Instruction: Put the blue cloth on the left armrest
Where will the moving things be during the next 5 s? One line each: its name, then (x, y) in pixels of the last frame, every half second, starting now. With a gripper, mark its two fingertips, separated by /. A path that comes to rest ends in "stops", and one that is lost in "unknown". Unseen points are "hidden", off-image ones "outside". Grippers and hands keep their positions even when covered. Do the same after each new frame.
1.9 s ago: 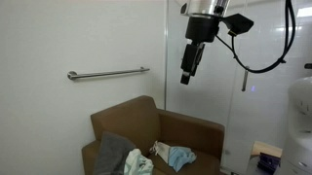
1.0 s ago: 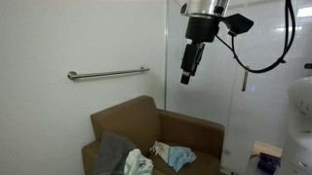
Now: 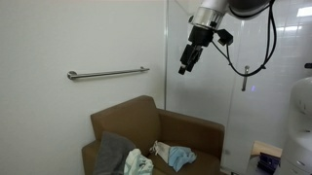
gripper: (189, 72)/(181, 74) (190, 77)/(184, 79) (190, 89)/(183, 93) (180, 99)/(172, 103) (171, 99)/(162, 102) (174, 104)/(166, 108) (181, 112)/(173, 115) (181, 119)/(173, 123) (182, 134)/(174, 138) (181, 139)/(173, 143) (180, 140)/(172, 144)

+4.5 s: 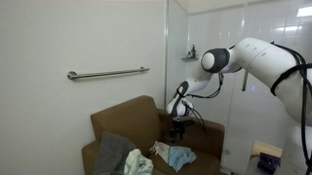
light blue cloth: (181, 157) (181, 157) (181, 157) (181, 157) (181, 157) (183, 152) (184, 145) (183, 138) (182, 136) (177, 146) (163, 141)
gripper: (181, 139)/(173, 143) (180, 141)/(172, 144) (179, 149)/(171, 153) (180, 151)/(173, 156) (178, 156)/(174, 158) (180, 148)/(180, 148) (182, 140)/(181, 140) (180, 130)/(179, 130) (181, 126)/(180, 126) (176, 139)/(175, 139) (174, 129)/(173, 129)

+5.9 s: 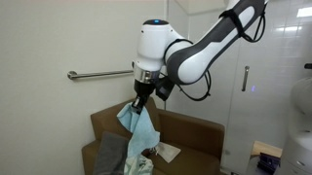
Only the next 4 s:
light blue cloth: (139, 131) (136, 140) (134, 150) (132, 157) stops
gripper: (140, 112)/(139, 113) (134, 134)/(134, 135) (130, 139)/(128, 142) (131, 134)/(124, 143) (131, 126)/(120, 139) (138, 111)/(129, 124) (168, 114)/(160, 124) (182, 116)/(176, 122) (189, 116)/(184, 121)

